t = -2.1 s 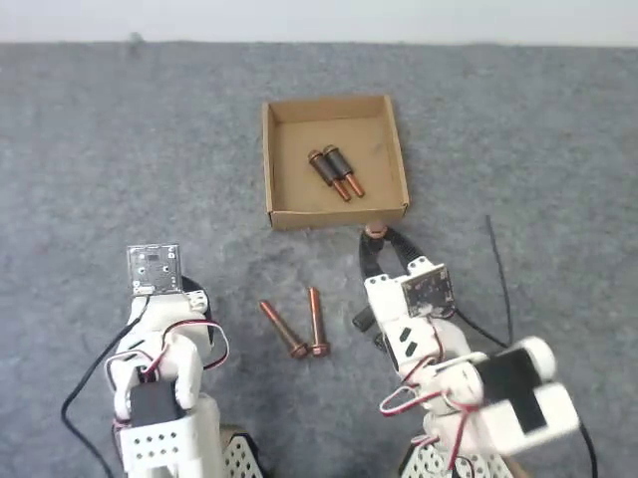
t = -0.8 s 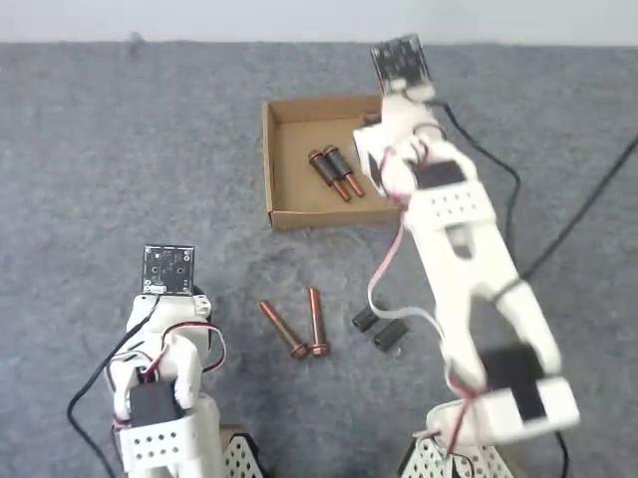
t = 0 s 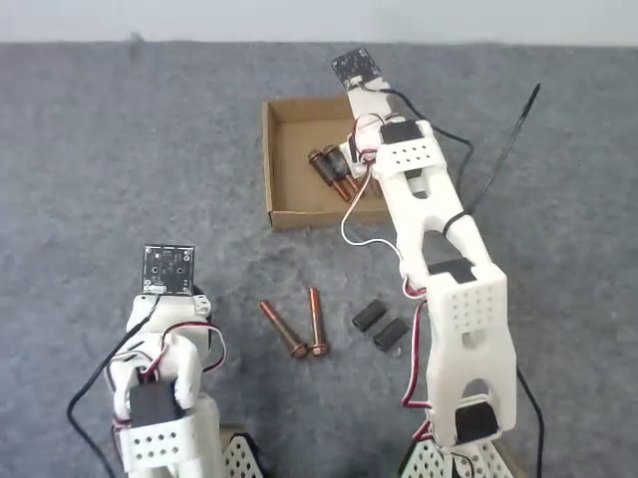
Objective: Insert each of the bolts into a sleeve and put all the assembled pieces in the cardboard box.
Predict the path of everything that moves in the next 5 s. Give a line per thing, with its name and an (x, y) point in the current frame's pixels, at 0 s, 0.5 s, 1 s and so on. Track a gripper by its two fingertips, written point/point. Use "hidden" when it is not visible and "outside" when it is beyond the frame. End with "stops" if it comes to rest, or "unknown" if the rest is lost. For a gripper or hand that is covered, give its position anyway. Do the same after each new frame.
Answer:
right gripper: (351, 169)/(368, 161) (349, 168)/(372, 157) (358, 198)/(381, 186) (373, 244)/(395, 229) (377, 295)/(397, 275) (370, 318)/(381, 294) (370, 326)/(369, 300) (372, 326)/(365, 304) (381, 318)/(373, 303) (417, 292)/(422, 284) (453, 266)/(470, 265)

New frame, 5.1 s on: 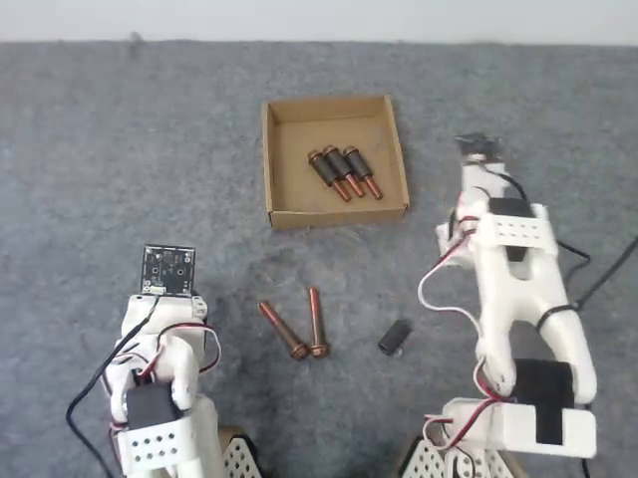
black sleeve: hidden hidden (471, 281) (469, 283) (468, 284) (468, 286) (472, 289) (476, 291) stops
left gripper: (183, 291)/(190, 290) (183, 291)/(190, 290) (183, 291)/(190, 290) (183, 291)/(190, 290) (183, 291)/(190, 290) (184, 288)/(191, 287) (184, 280)/(192, 279) (185, 272)/(193, 271) (213, 269)/(224, 273) (283, 304)/(306, 319) (290, 314)/(321, 321)
right gripper: (461, 261)/(480, 261) (462, 270)/(481, 269) (462, 277)/(481, 276) (460, 279)/(479, 278) (459, 280)/(478, 279) (459, 282)/(478, 281) (463, 284)/(482, 284) (467, 286)/(486, 288) stops

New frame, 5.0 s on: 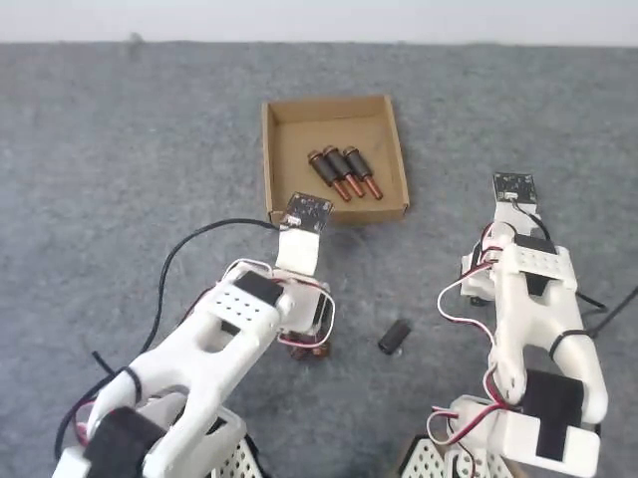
copper bolt: (317, 323) (314, 323) (311, 324) hidden hidden hidden (301, 317) (300, 315) (299, 311) (302, 299) (307, 283)
copper bolt: (284, 330) (282, 331) hidden (237, 321) hidden hidden hidden hidden hidden hidden (237, 321)
left gripper: (290, 314)/(321, 321) (298, 312)/(323, 316) (304, 313)/(323, 319) (303, 306)/(314, 320) (301, 303)/(313, 321) (291, 305)/(310, 328) (275, 312)/(298, 330) (270, 312)/(295, 326) (272, 308)/(297, 319) (277, 295)/(304, 300) (282, 280)/(312, 276)

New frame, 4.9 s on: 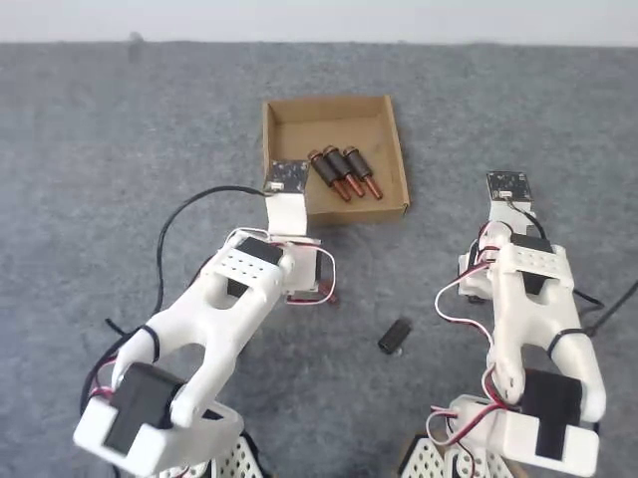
black sleeve: (476, 290) (476, 290) (476, 290) (476, 290) (476, 290) (476, 290) (476, 290) hidden hidden (416, 135) (385, 158)
copper bolt: (307, 284) (306, 280) (306, 276) (307, 276) (307, 277) (295, 284) (272, 282) (246, 270) (240, 266) stops
left gripper: (281, 280)/(311, 278) (285, 279)/(310, 266) (283, 275)/(307, 258) (285, 276)/(310, 260) (290, 276)/(305, 263) (283, 275)/(300, 271) (264, 269)/(282, 269) (236, 259)/(254, 257) (230, 254)/(248, 252) stops
right gripper: (467, 285)/(485, 287) (467, 285)/(485, 287) (467, 285)/(485, 287) (467, 285)/(485, 287) (467, 285)/(485, 287) (467, 285)/(485, 287) (465, 279)/(483, 280) (461, 236)/(480, 235) (444, 168)/(465, 164) (406, 138)/(427, 133) (375, 161)/(396, 155)

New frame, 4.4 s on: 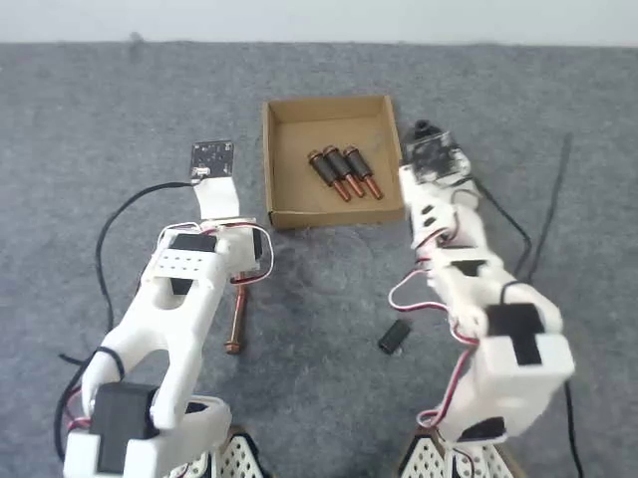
black sleeve: (423, 130) (391, 153) (360, 176) (362, 201) (364, 222) (362, 234) (355, 241) (351, 240) stops
copper bolt: (240, 264) (241, 264) (241, 264) (241, 264) (241, 264) (241, 265) hidden (322, 187) (342, 190) stops
left gripper: (230, 252)/(248, 250) (231, 252)/(249, 250) (231, 252)/(249, 250) (231, 252)/(249, 250) (231, 252)/(249, 250) (238, 238)/(256, 237) (266, 193)/(284, 194) (312, 174)/(330, 178) (333, 177)/(351, 183) stops
right gripper: (412, 133)/(434, 128) (381, 156)/(402, 151) (350, 179)/(371, 173) (352, 204)/(373, 198) (353, 223)/(375, 217) (351, 235)/(373, 229) (344, 240)/(365, 234) (341, 239)/(361, 231) stops

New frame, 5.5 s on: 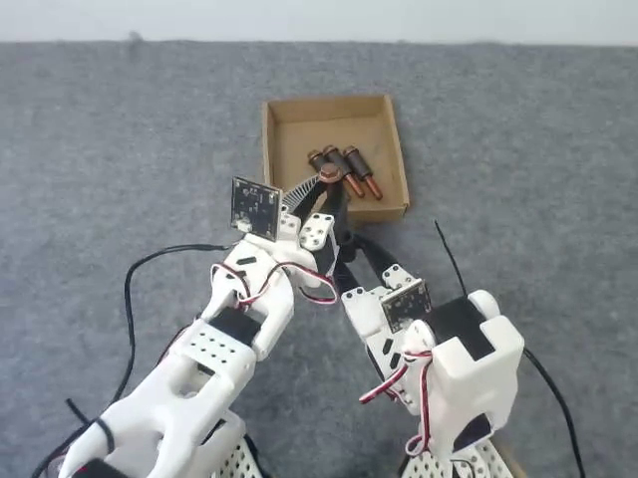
black sleeve: (346, 247) (347, 248) (348, 250) (352, 238) (352, 240) (357, 241) (357, 241) (356, 240) (361, 240) (369, 235) (381, 213)
copper bolt: (332, 191) (339, 199) (341, 205) (346, 224) (347, 233) (356, 237) (357, 238) (357, 239) (362, 239) (370, 233) (382, 210)
left gripper: (322, 177)/(340, 182) (330, 186)/(348, 192) (332, 191)/(350, 197) (336, 211)/(354, 217) (337, 220)/(356, 227) (338, 225)/(369, 238) (324, 216)/(365, 232) (297, 205)/(337, 219) (232, 217)/(249, 222) (193, 255)/(200, 253) (181, 272)/(188, 270)
right gripper: (336, 246)/(356, 239) (337, 246)/(357, 239) (338, 248)/(358, 241) (342, 238)/(363, 232) (342, 239)/(363, 233) (346, 238)/(368, 231) (346, 238)/(368, 231) (346, 238)/(367, 231) (350, 238)/(372, 231) (357, 232)/(380, 225) (369, 210)/(391, 203)

